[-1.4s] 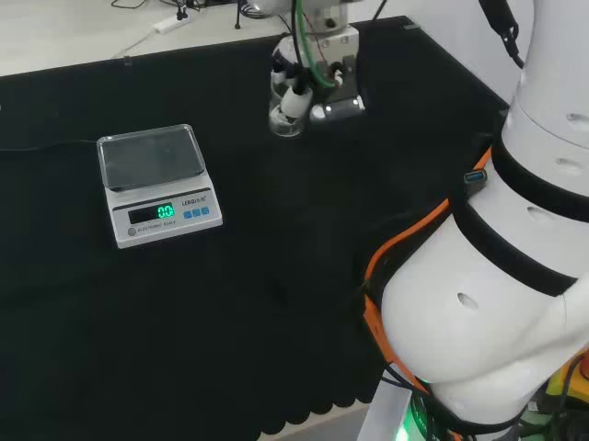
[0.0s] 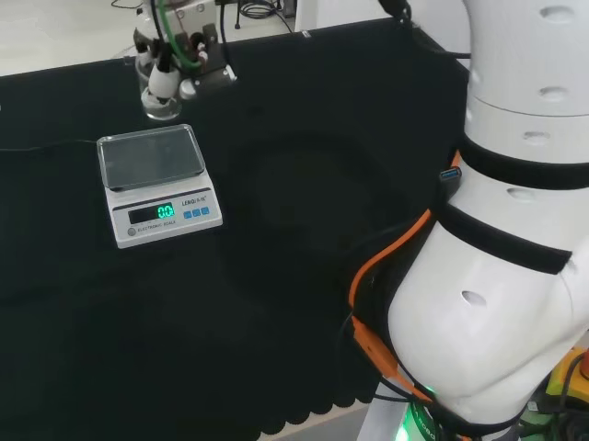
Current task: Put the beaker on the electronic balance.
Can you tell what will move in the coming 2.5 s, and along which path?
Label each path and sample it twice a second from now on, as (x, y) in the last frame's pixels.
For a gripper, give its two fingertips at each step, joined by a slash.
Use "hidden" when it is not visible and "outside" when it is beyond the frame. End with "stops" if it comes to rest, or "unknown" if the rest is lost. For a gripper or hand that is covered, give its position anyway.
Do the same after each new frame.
clear glass beaker: (157, 88) (147, 112) (142, 126) (144, 129) (150, 130) (153, 134)
robot gripper: (162, 101)/(148, 74) (151, 125)/(137, 99) (145, 139)/(133, 113) (146, 141)/(137, 115) (151, 141)/(145, 115) (154, 144)/(149, 118)

